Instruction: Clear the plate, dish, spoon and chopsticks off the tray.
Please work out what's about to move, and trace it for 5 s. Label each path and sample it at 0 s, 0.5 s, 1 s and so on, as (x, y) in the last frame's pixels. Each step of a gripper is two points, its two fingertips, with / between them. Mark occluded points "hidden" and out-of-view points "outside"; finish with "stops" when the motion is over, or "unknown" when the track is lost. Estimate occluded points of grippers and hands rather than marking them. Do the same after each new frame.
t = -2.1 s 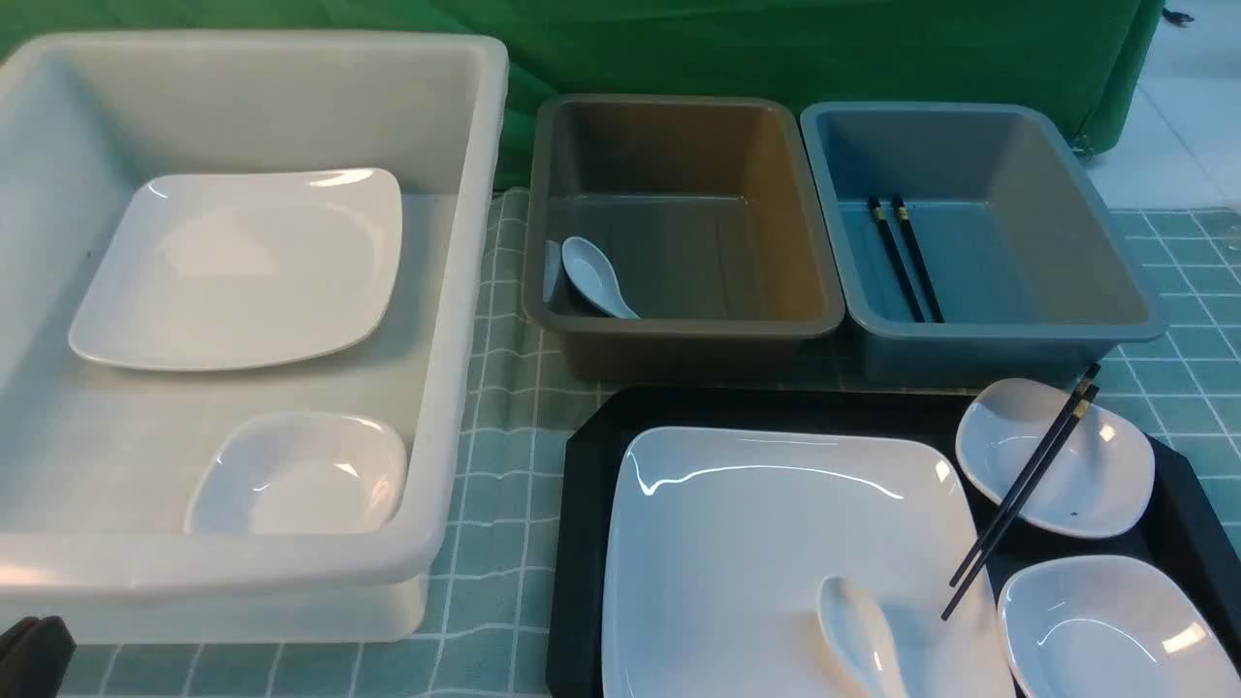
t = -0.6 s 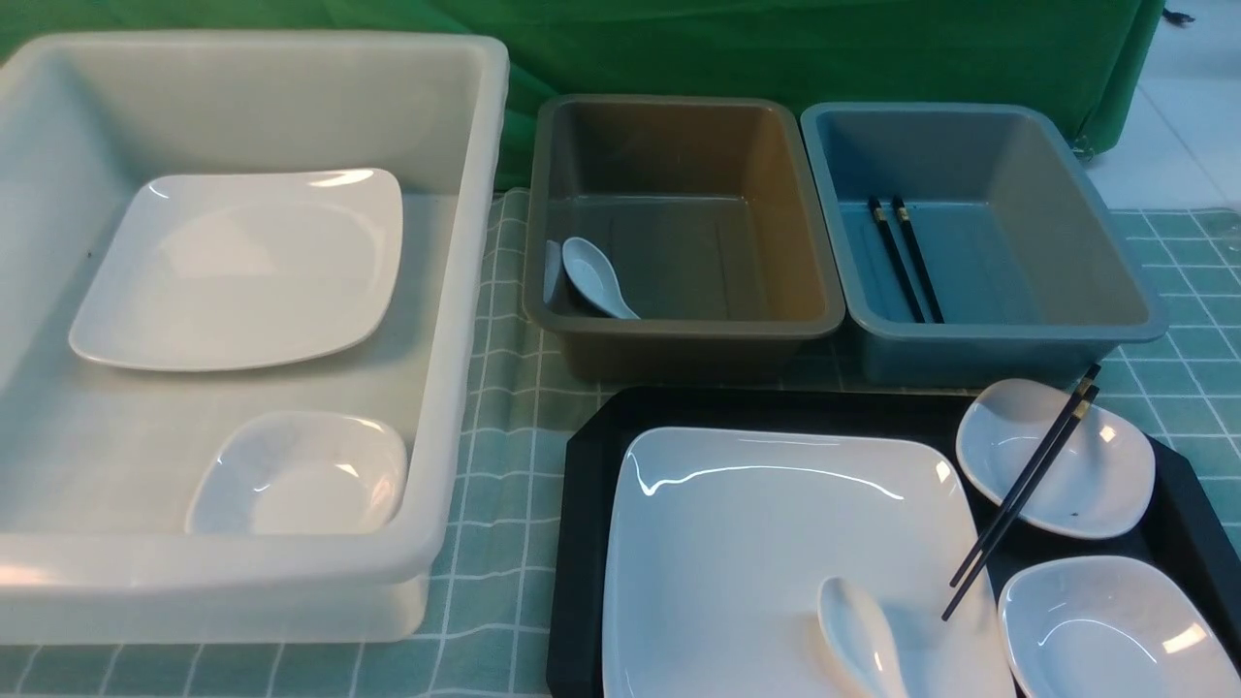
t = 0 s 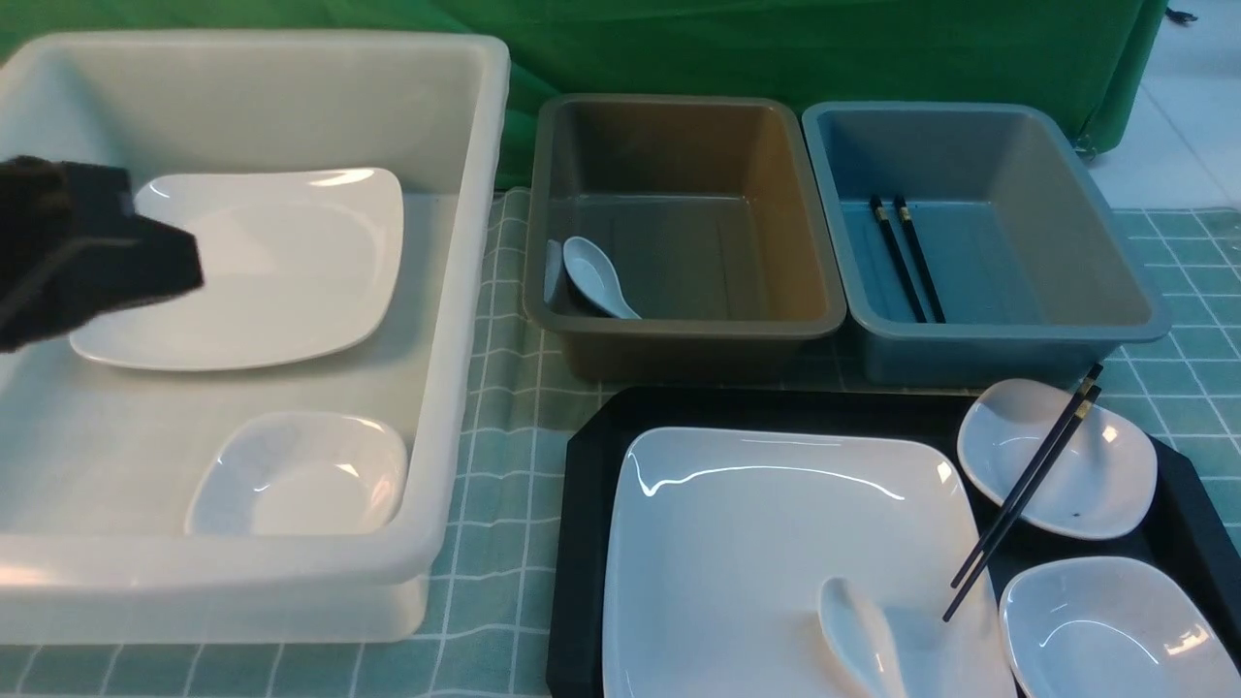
black chopstick: (1024, 475) (1024, 475) (1024, 475) (1024, 475) (1028, 494) (1034, 527) (1047, 518) (1074, 453) (1043, 264) (982, 163) (935, 206)
black chopstick: (1020, 502) (1020, 502) (1020, 502) (1020, 502) (1025, 517) (1034, 542) (1048, 548) (1075, 484) (1041, 287) (980, 176) (971, 217)
small white dish: (1121, 640) (1121, 640) (1121, 640) (1121, 640) (1129, 649) (1143, 664) stops
robot's left gripper: (186, 268)/(188, 268) (451, 518)/(451, 518) (434, 510)/(435, 510) (421, 501)/(423, 502) (421, 501)/(423, 502) (421, 501)/(423, 502) (425, 495)/(426, 496) (436, 480)/(437, 481) (461, 467)/(463, 468) (486, 486)/(488, 486) (481, 496)/(483, 496)
robot's right gripper: outside (1143, 367)/(1148, 368) (1033, 408)/(1121, 435) (1018, 416)/(1092, 443) (1020, 427)/(1067, 445) (1033, 447)/(1053, 455) (1036, 431)/(1056, 441) (1075, 420)/(1097, 429) (1047, 125)/(1064, 136) (1009, 86)/(1023, 96) (934, 149)/(983, 164)

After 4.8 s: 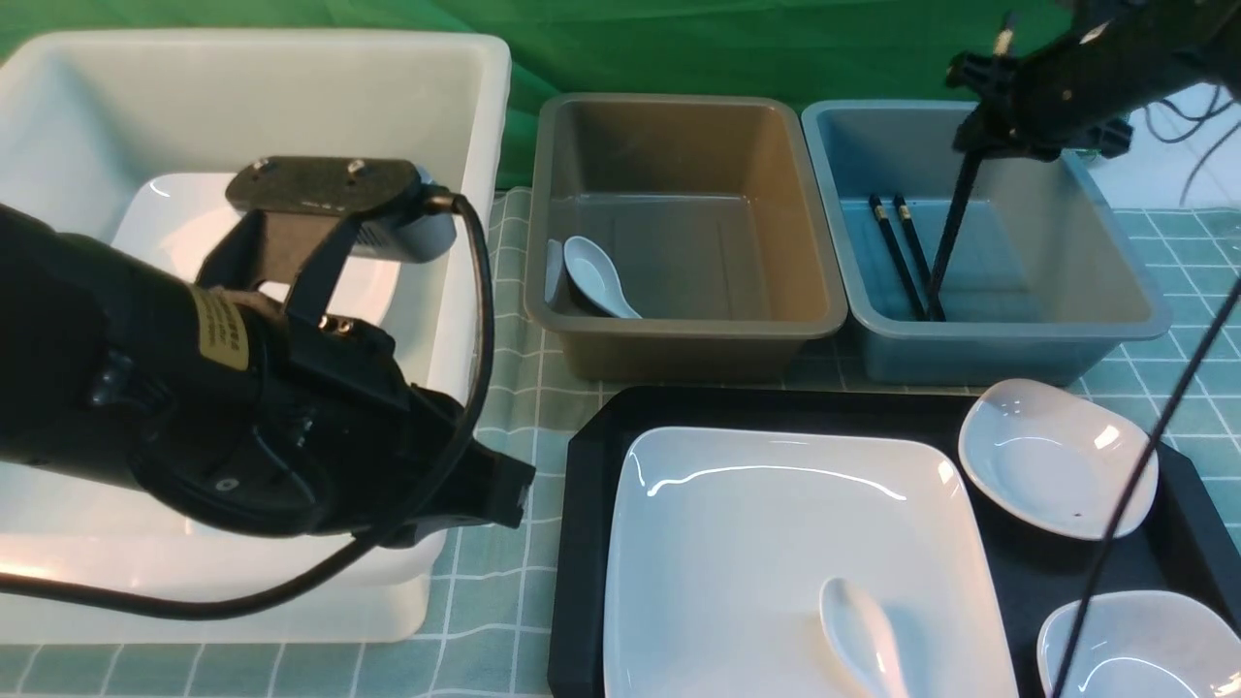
black chopstick: (966, 174) (890, 254) stops
black chopstick: (964, 188) (981, 260) (995, 260) stops
white soup spoon: (863, 644) (863, 644) (863, 644) (863, 644) (863, 644) hidden hidden (799, 543) (745, 282) (686, 144) (683, 297)
robot's left gripper: (483, 492)/(485, 493) (484, 491)/(485, 491) (656, 567)/(658, 568) (884, 682)/(902, 686) outside outside outside (840, 658)/(846, 659) (729, 232)/(735, 232) (670, 144)/(688, 142) (588, 128)/(598, 129)
robot's right gripper: (969, 115)/(991, 123) (1049, 114)/(1060, 115) (1222, 293)/(1225, 293) outside outside outside outside outside outside outside (1173, 500)/(1239, 478)

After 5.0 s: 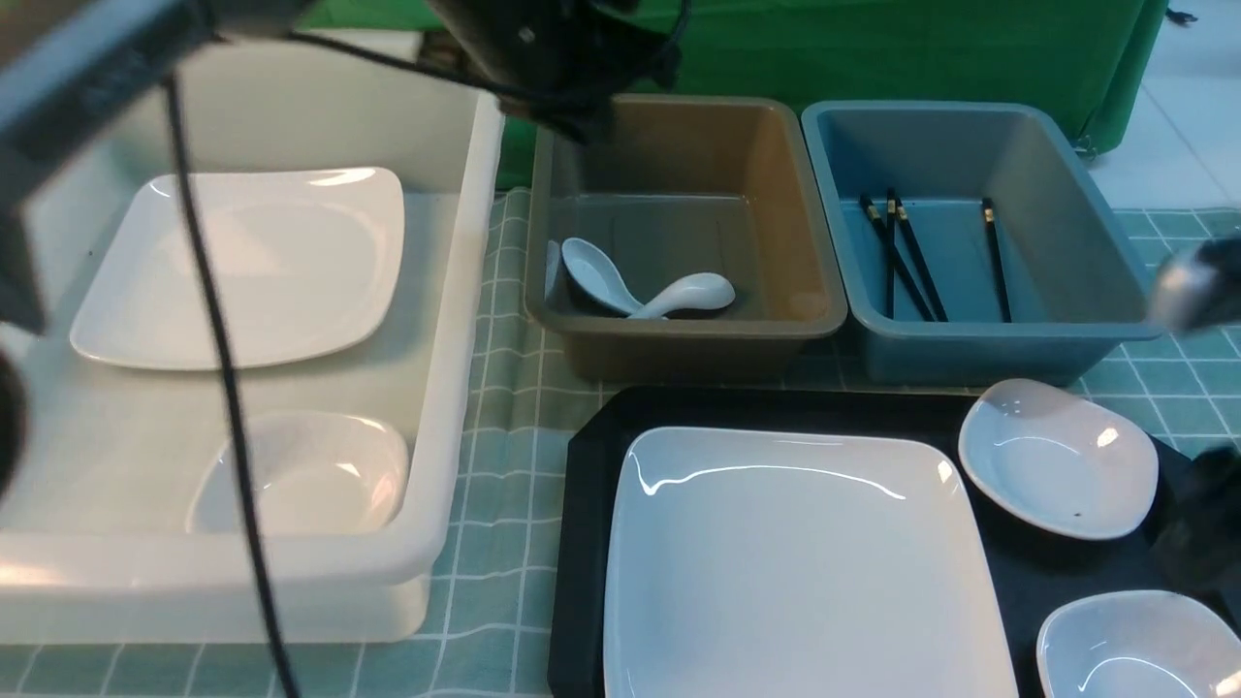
small white dish: (1146, 667) (1146, 667) (1151, 667) (1146, 588) (914, 352) (648, 234) (416, 345) (282, 427) (294, 465) stops
robot's left gripper: (588, 128)/(598, 129) (398, 126)/(400, 126) (309, 182)/(311, 182) (258, 153)/(261, 153) (107, 167)/(109, 167) outside outside outside outside outside (358, 263)/(360, 263)
robot's right gripper: (1173, 500)/(1239, 478) outside/(1099, 680) outside (1098, 547)/(1108, 541) (1045, 321)/(1056, 315) (458, 84)/(467, 75) (221, 360)/(226, 349) (251, 427)/(261, 400) (263, 388)/(297, 330) outside (1116, 462)/(1183, 421)

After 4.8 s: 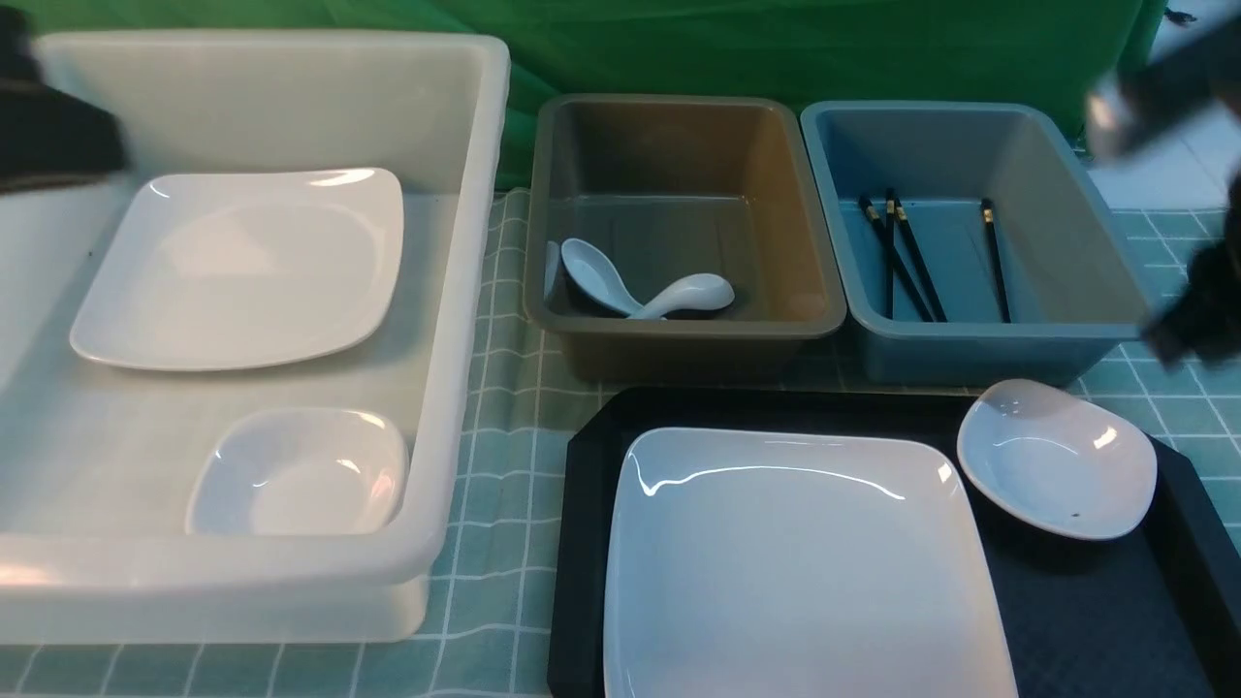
small white dish: (1057, 459) (1057, 459) (1074, 466) (1116, 483) (1073, 353) (623, 173) (348, 328) (302, 410) (297, 452) (295, 469) (295, 469)
robot's left gripper: (105, 150)/(107, 149) (473, 349)/(474, 349) (417, 335)/(419, 335) (414, 334)/(416, 334) (311, 316)/(313, 316) (14, 244)/(16, 244) outside outside (4, 190)/(6, 190) (477, 365)/(479, 365) (621, 492)/(623, 492)
robot's right gripper: (1172, 303)/(1198, 288) (1040, 507)/(1106, 463) (1003, 516)/(1054, 478) (1026, 497)/(1044, 484) (1057, 344)/(1067, 339) (600, 115)/(609, 105) (240, 336)/(247, 325) (238, 437)/(256, 401) (424, 233)/(448, 199) (1191, 241)/(1194, 239) (1024, 584)/(1098, 589)

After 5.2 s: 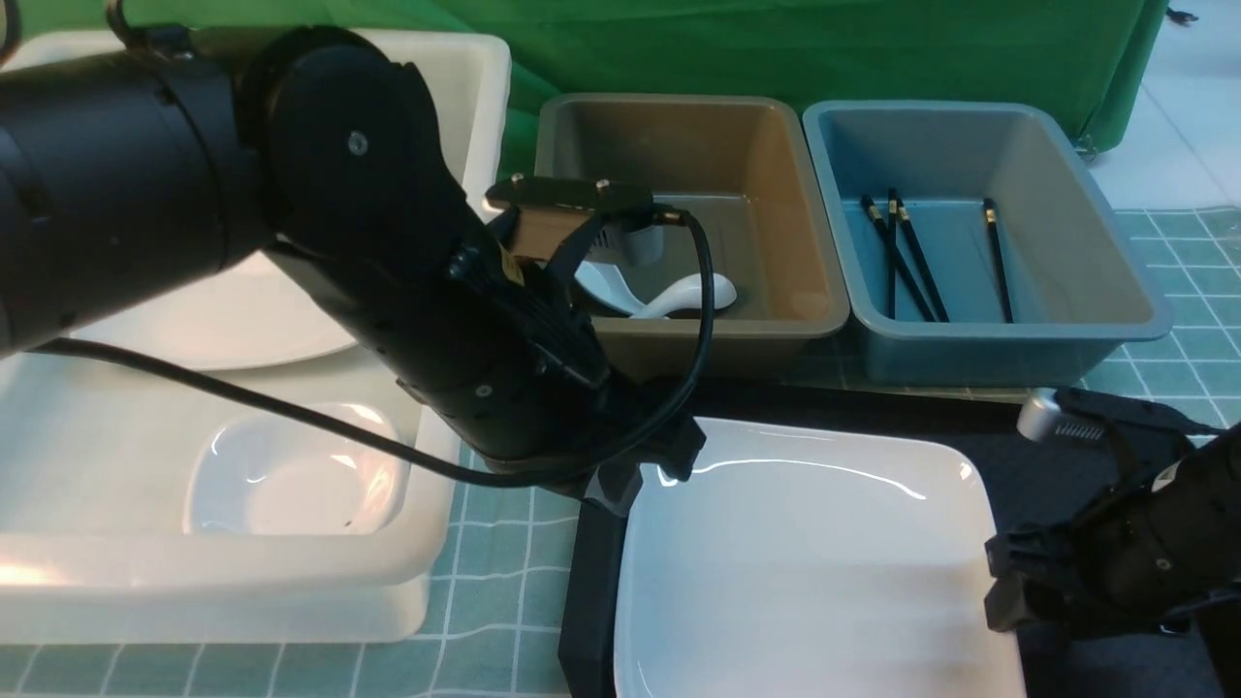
large white square plate: (816, 574) (820, 570) (828, 569) (868, 565) (905, 558) (925, 553) (925, 553) (927, 550) (934, 544) (940, 539) (942, 534)
robot's left gripper: (620, 492)/(622, 493) (620, 492)/(622, 492) (617, 497)/(619, 497) (617, 496)/(620, 497) (637, 483)/(639, 484) (728, 580)/(745, 582) (695, 615)/(782, 614) (724, 632)/(795, 628) (760, 624)/(779, 622) (781, 585)/(790, 585) (771, 549)/(774, 549)
robot's right gripper: (999, 576)/(1072, 583) (967, 434)/(1036, 434) (930, 438)/(994, 434) (952, 454)/(976, 452) (1071, 449)/(1097, 450) (1119, 417)/(1184, 419) (1216, 305)/outside stops

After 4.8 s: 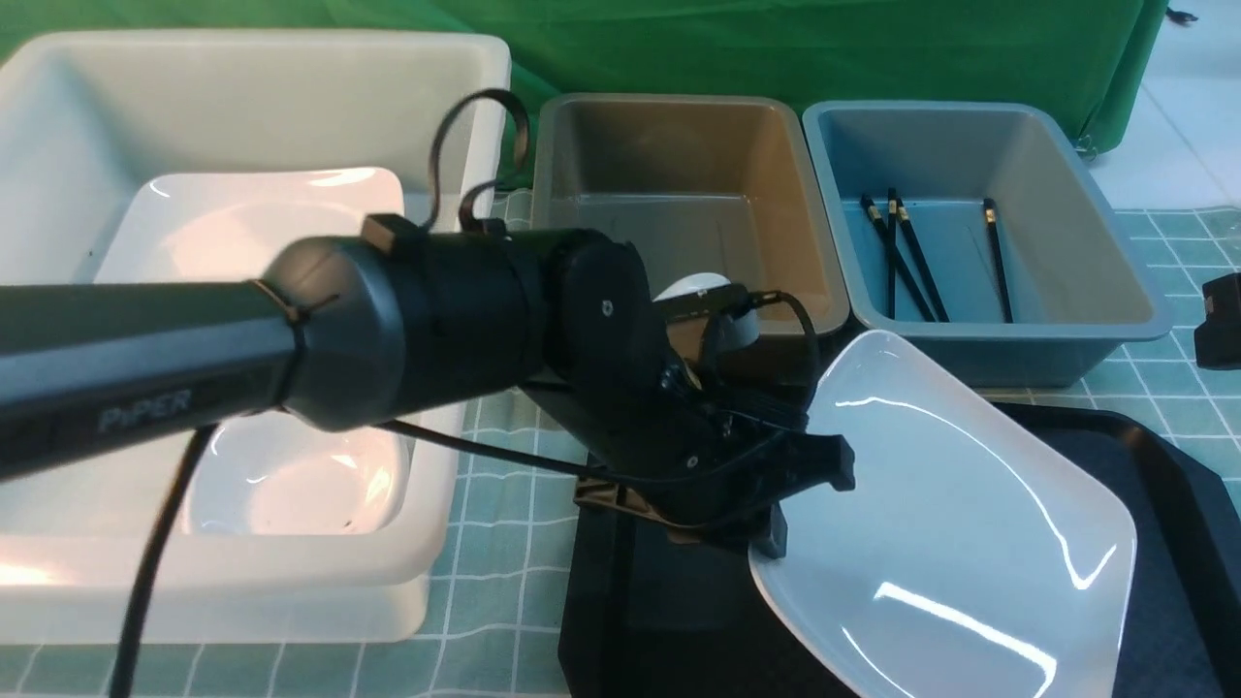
large white square plate: (944, 535) (938, 531) (933, 527) (927, 523) (883, 451) (840, 378) (595, 267) (351, 156) (157, 81) (176, 142) (220, 186)
robot's left gripper: (771, 544)/(774, 544) (785, 557)/(788, 557) (768, 504)/(771, 504) (765, 474)/(770, 473) (732, 428)/(737, 427) (663, 317)/(668, 316) (448, 132)/(452, 130) (128, 35)/(132, 32) outside outside (62, 197)/(65, 194)

